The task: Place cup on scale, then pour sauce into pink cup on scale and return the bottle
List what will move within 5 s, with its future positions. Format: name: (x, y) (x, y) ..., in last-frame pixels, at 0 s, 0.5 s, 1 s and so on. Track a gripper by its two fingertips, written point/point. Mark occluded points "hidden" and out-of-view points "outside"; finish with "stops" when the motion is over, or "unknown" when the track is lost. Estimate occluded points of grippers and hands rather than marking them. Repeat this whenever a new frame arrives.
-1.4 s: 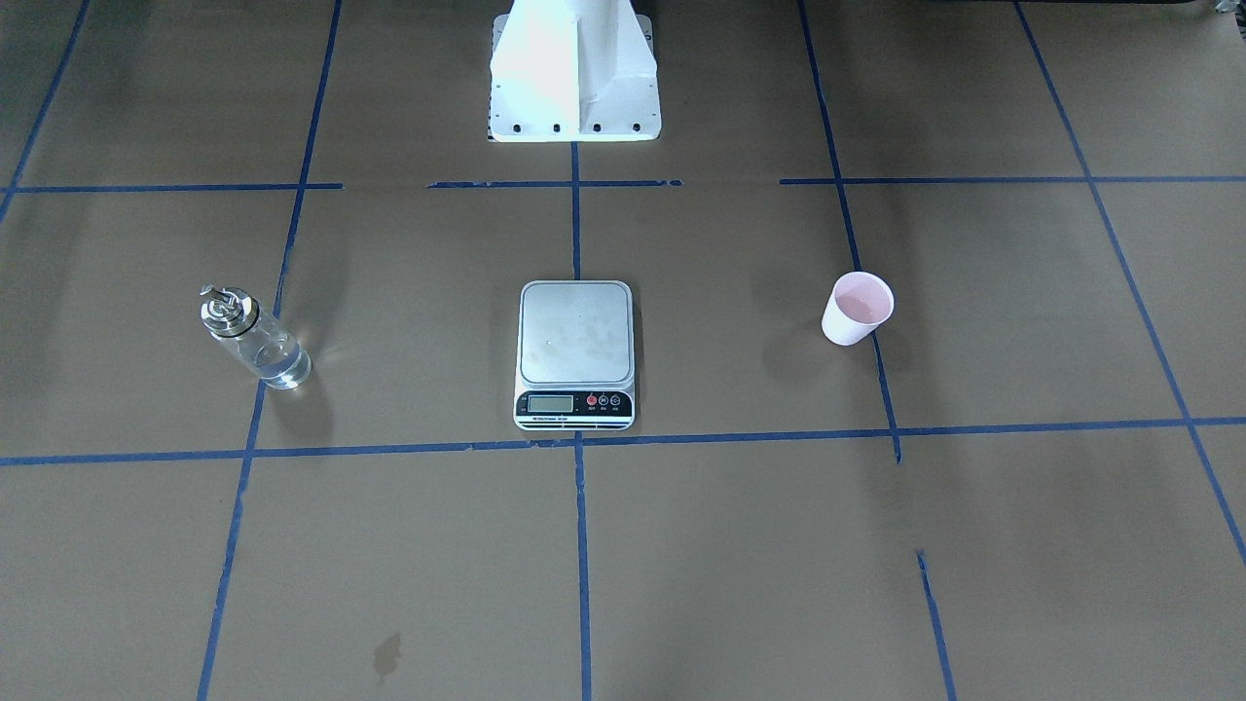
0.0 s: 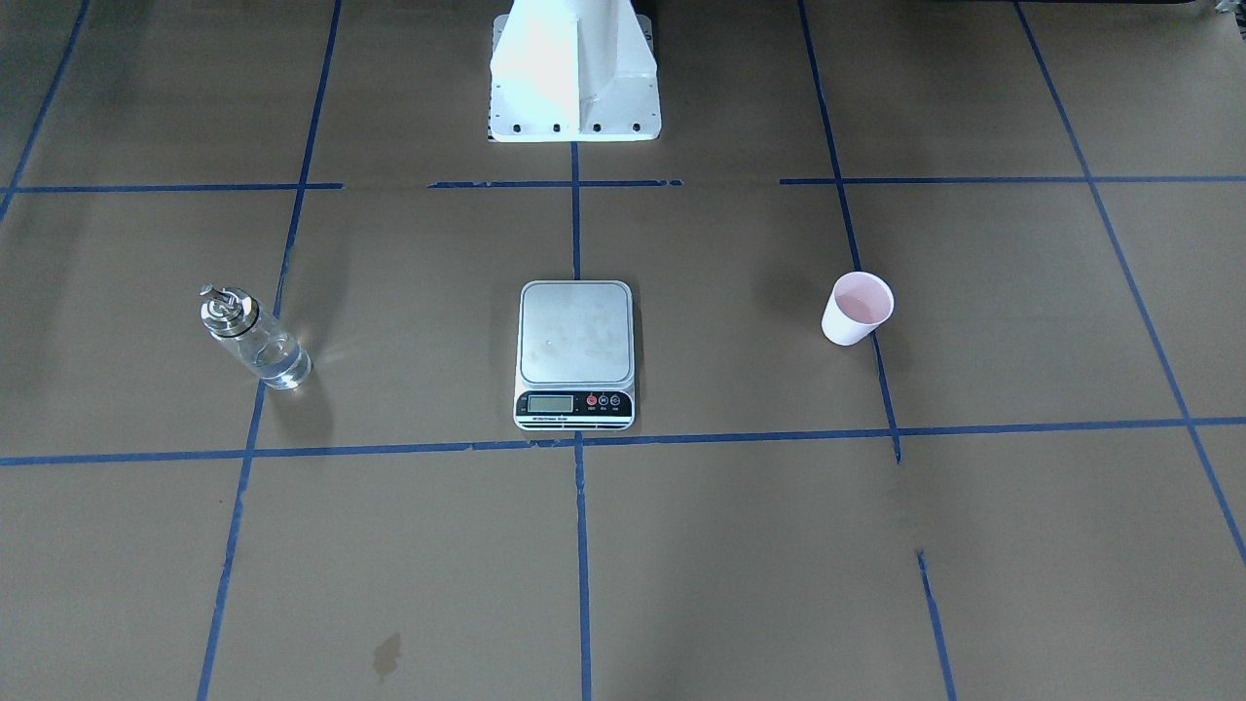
pink cup: (857, 310) (857, 310) (857, 310) (857, 310) (857, 310) (857, 310) (857, 310) (857, 310) (851, 300) (846, 290) (822, 281)
robot's left gripper: outside (1214, 231)/(1129, 210) (1110, 250)/(1033, 222) (1021, 263)/(948, 249) (959, 269)/(891, 268) (939, 278)/(874, 280) (930, 297)/(865, 300) (924, 303)/(859, 307) (912, 303)/(859, 305) (886, 305)/(876, 305) (864, 270)/(861, 270)

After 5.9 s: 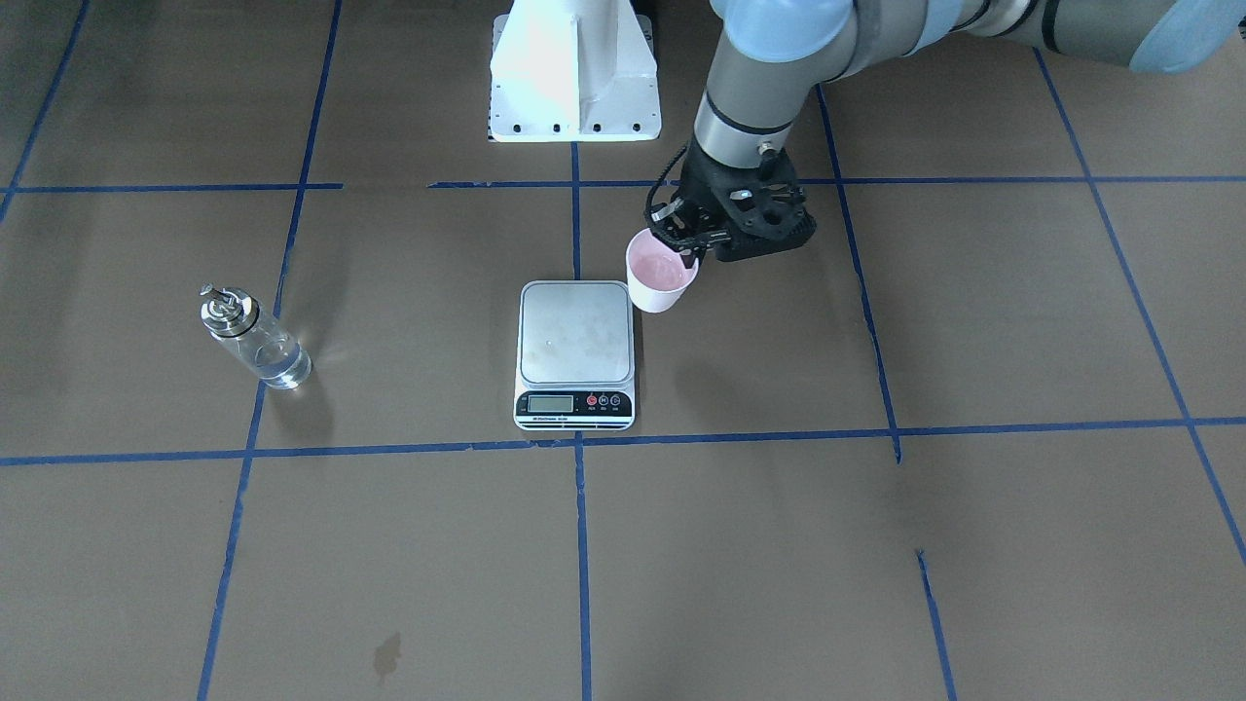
pink cup: (660, 273) (619, 291) (582, 308) (579, 314) stops
robot's left gripper: (692, 261)/(690, 262) (628, 277)/(625, 278) (612, 296)/(610, 297) (607, 308)/(604, 309) (623, 302)/(587, 311) (644, 278)/(573, 290) (679, 268)/(603, 276) (774, 249)/(694, 251) (875, 257)/(790, 253) (966, 276)/(875, 268) (1044, 289)/(947, 279)
robot's right gripper: outside outside outside outside outside outside outside outside (132, 169)/(66, 173) (244, 210)/(174, 212) (273, 238)/(200, 240)

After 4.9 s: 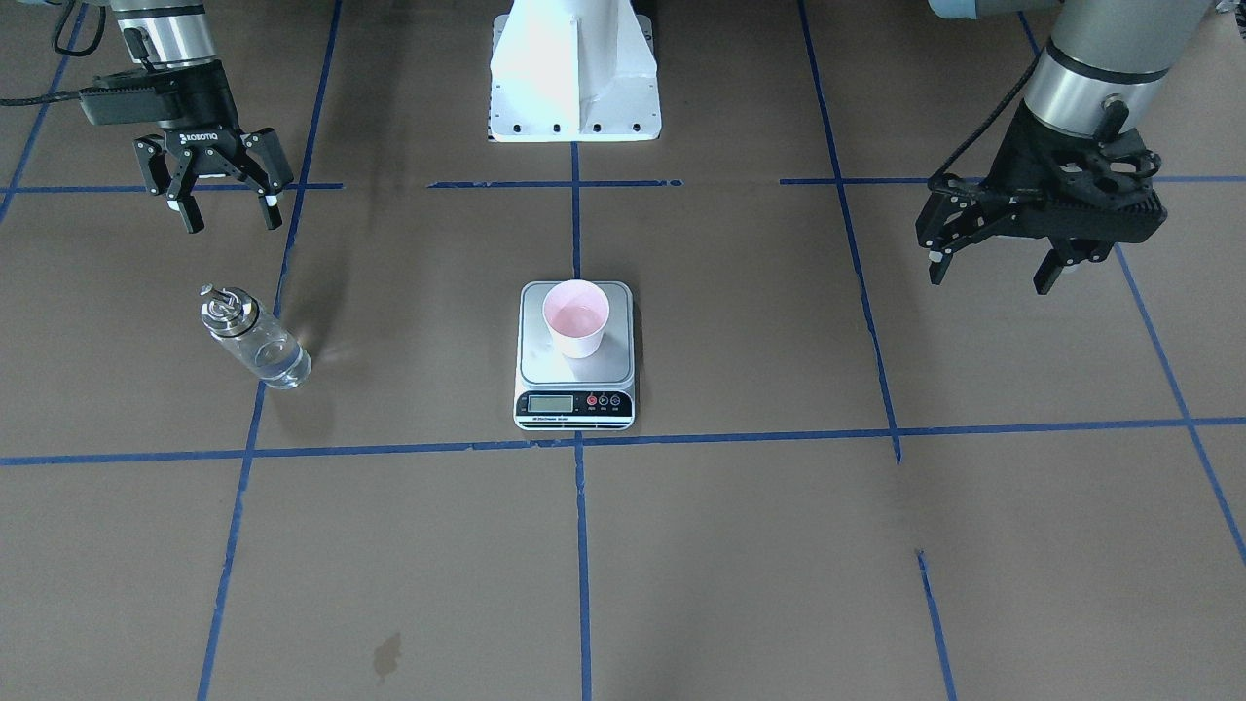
clear glass bottle with metal spout: (257, 339) (257, 339) (257, 339) (257, 339) (257, 339) (257, 339) (257, 339) (257, 339) (266, 330) (280, 323) (304, 323)
robot's left gripper: (1037, 288)/(940, 278) (1061, 292)/(962, 283) (1074, 298)/(974, 288) (1091, 309)/(991, 300) (1147, 317)/(1043, 307) (1152, 320)/(1048, 310) (1154, 320)/(1050, 311) (1155, 320)/(1051, 311) (1184, 320)/(1076, 311) (1195, 321)/(1085, 311) (1204, 322)/(1093, 312)
robot's right gripper: (273, 230)/(201, 231) (279, 274)/(205, 279) (283, 294)/(210, 300) (290, 310)/(216, 315) (294, 318)/(221, 322) (303, 329)/(228, 333) (296, 338)/(220, 342) (297, 344)/(227, 348) (300, 345)/(246, 350) (310, 336)/(250, 342) (336, 339)/(273, 343)

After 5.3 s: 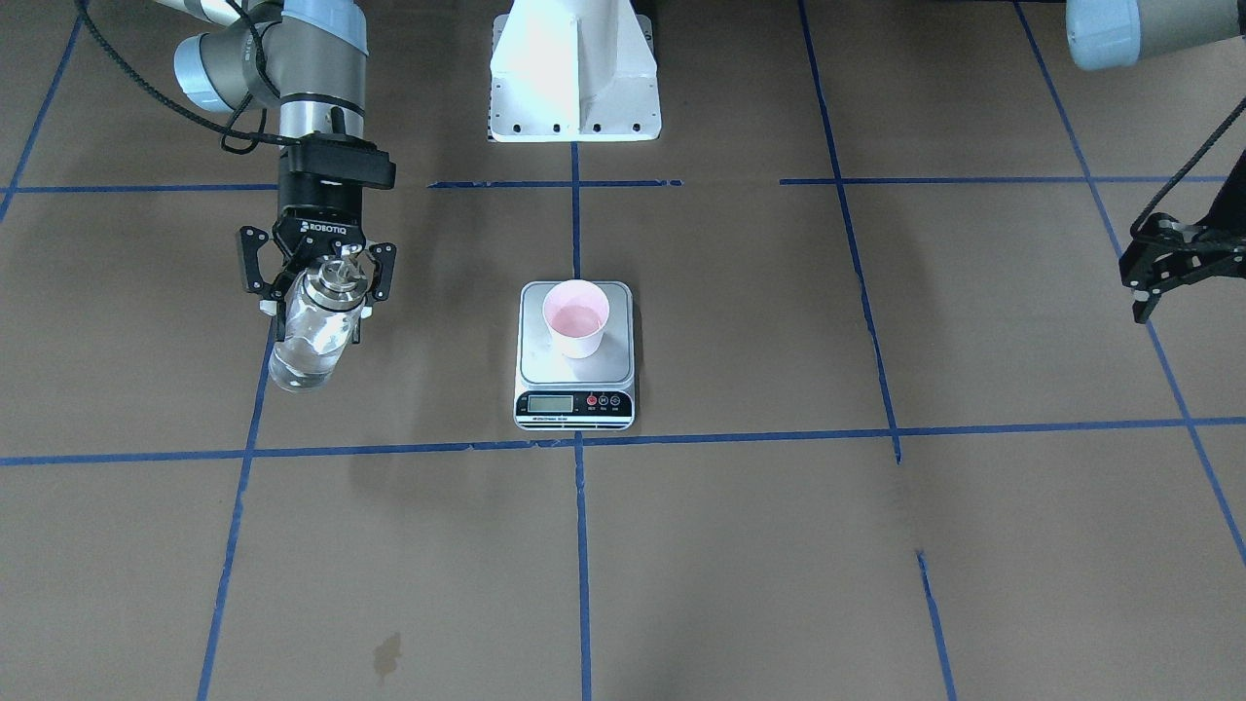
clear glass bottle with metal spout: (319, 323) (341, 327) (361, 330) (378, 332) (396, 335) (408, 332) (419, 329) (429, 327) stops
robot's left gripper: outside/(1141, 316) outside outside outside outside stops
robot's right gripper: (347, 346)/(282, 345) (375, 345)/(315, 342) (378, 356)/(324, 348) (393, 361)/(351, 349) (409, 358)/(376, 341) (416, 353)/(387, 333) (421, 347)/(398, 325) (435, 353)/(420, 330) (431, 351)/(424, 325) stops

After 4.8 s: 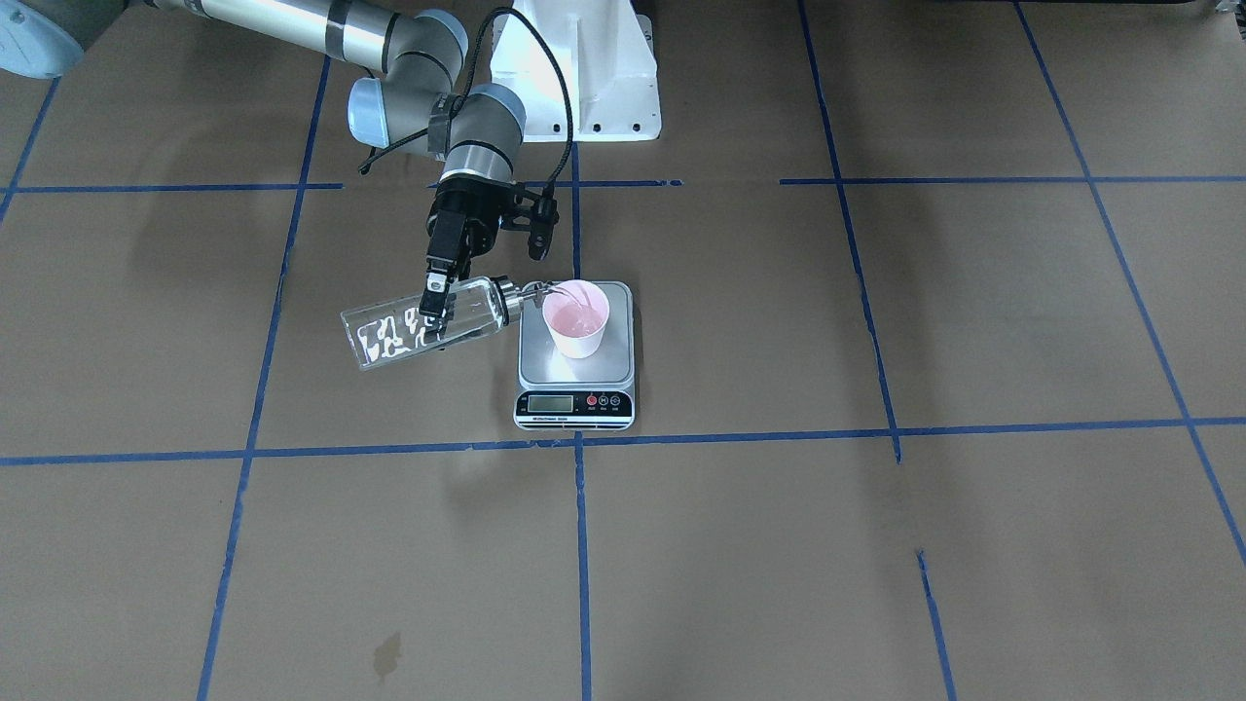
clear glass bottle with metal spout: (432, 321) (431, 322) (431, 323) (432, 322) (437, 316) (445, 309) (427, 306) (390, 306) (353, 306) (293, 325) (261, 335)
robot's right gripper: (430, 348)/(426, 322) (430, 348)/(426, 322) (430, 347)/(426, 321) (432, 347)/(426, 321) (440, 347)/(430, 321) (452, 336)/(437, 312) (462, 324)/(432, 303) (444, 310)/(392, 293) (390, 329)/(323, 320) (327, 354)/(262, 346) (295, 364)/(235, 353)

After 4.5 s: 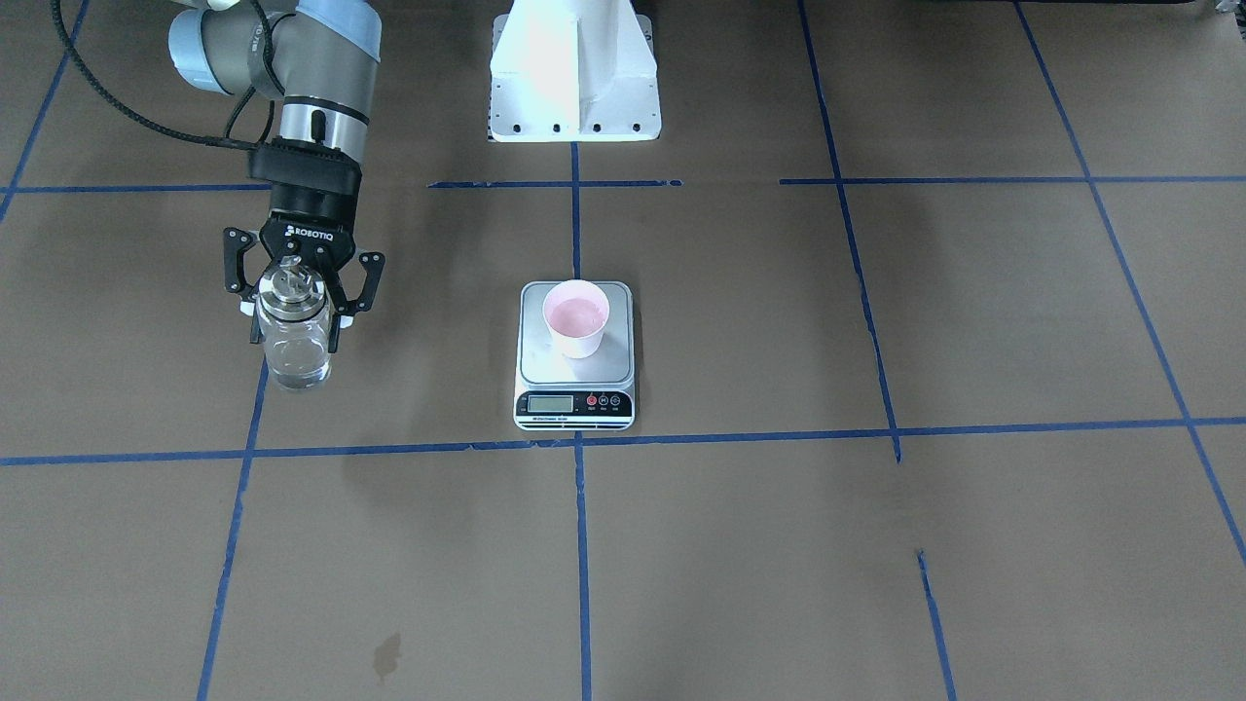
clear glass bottle with metal spout: (294, 325) (261, 334) (230, 343) (216, 340) (207, 338) (218, 336) (229, 335) stops
robot's right gripper: (328, 354)/(262, 346) (295, 363)/(235, 353) (264, 366)/(208, 353) (251, 363)/(199, 348) (235, 358)/(184, 345) (256, 352)/(205, 341) stops

